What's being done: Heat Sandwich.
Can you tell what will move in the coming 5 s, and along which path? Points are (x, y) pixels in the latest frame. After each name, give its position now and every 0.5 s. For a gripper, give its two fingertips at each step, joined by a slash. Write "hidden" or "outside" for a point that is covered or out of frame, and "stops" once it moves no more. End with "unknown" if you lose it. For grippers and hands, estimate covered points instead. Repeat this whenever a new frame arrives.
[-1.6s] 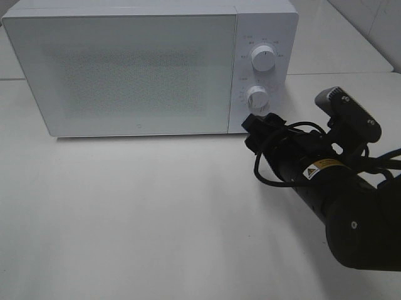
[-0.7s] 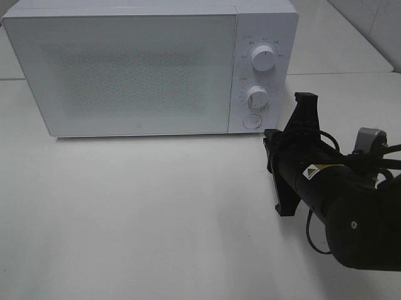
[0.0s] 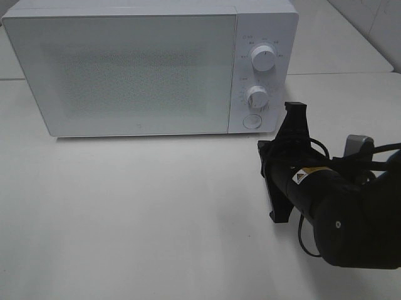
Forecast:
white microwave door: (128, 75) (128, 75) (128, 75) (128, 75) (128, 75) (118, 105) (88, 126) (70, 139) stops
right gripper: (262, 149)/(262, 142) (256, 138)/(256, 132) (251, 127)/(251, 122) (251, 125)/(251, 120) (251, 123)/(251, 119) (250, 122)/(250, 118) (250, 122)/(250, 118) (249, 122)/(249, 117) (249, 125)/(248, 120) (241, 137)/(240, 133) (231, 147)/(245, 154)

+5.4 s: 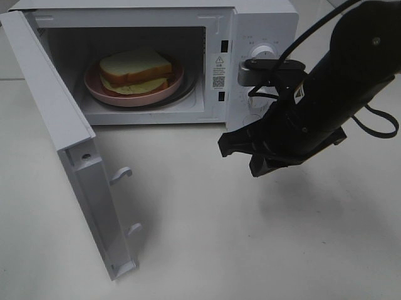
right gripper: (226, 154)/(256, 173) (262, 177)/(289, 166) (277, 185)/(350, 199) (285, 185)/(350, 195) (288, 194)/(334, 186) (272, 173)/(314, 171) (236, 150)/(273, 152) (200, 131)/(231, 135) (175, 122)/(198, 128) (159, 121)/(178, 127) (149, 116)/(166, 121)

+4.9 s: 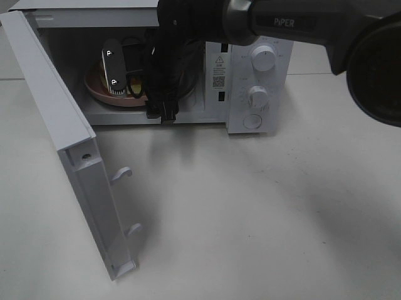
pink plate: (134, 81) (134, 81) (134, 80) (135, 79) (138, 80) (142, 84) (142, 87) (142, 89) (143, 90) (172, 112) (209, 133)
sandwich: (135, 71) (135, 71) (135, 71) (136, 71) (139, 72) (142, 75) (143, 79) (143, 81) (144, 82) (172, 103) (208, 123)
right gripper: (150, 116)/(167, 121) (148, 114)/(163, 118) (145, 109)/(157, 114) (149, 101)/(154, 110) (154, 100)/(158, 109) (164, 102)/(166, 110) (172, 104)/(174, 112) (177, 107)/(180, 115) (182, 109)/(185, 117) (208, 135)/(212, 146) (238, 170)/(245, 185)

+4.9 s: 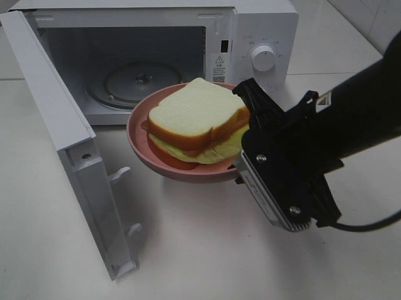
pink plate: (200, 132) (241, 139) (286, 147) (330, 147) (367, 138) (391, 131) (400, 134) hidden hidden (400, 203) (400, 205)
sandwich: (199, 122) (241, 127) (284, 135) (328, 136) (366, 127) (391, 120) hidden hidden hidden (400, 193) (400, 196)
right gripper: (229, 167)/(237, 181) (271, 184)/(278, 199) (312, 199)/(319, 214) (347, 197)/(352, 213) (367, 186)/(370, 204) outside outside (400, 175)/(400, 187) (397, 185)/(394, 198) (382, 193)/(377, 206) (372, 199)/(366, 211)

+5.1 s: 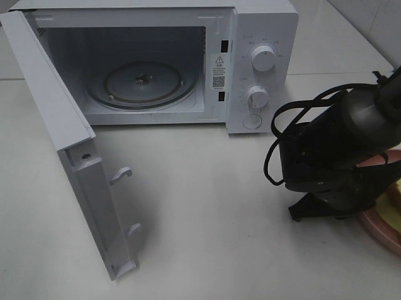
right gripper: (370, 200)/(363, 212) (366, 198)/(349, 213) (348, 191)/(315, 201) (326, 187)/(293, 181) outside outside outside outside outside outside outside

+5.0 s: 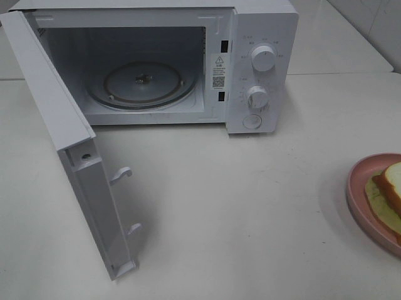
white microwave door: (70, 139) (70, 139) (70, 139) (70, 139) (70, 139) (70, 139) (70, 139) (81, 135) (119, 104) (128, 78) (128, 78)
left gripper: outside outside outside outside outside outside outside (38, 99)/(41, 104) (77, 92)/(81, 96) (126, 74)/(131, 77) (162, 67)/(169, 69)

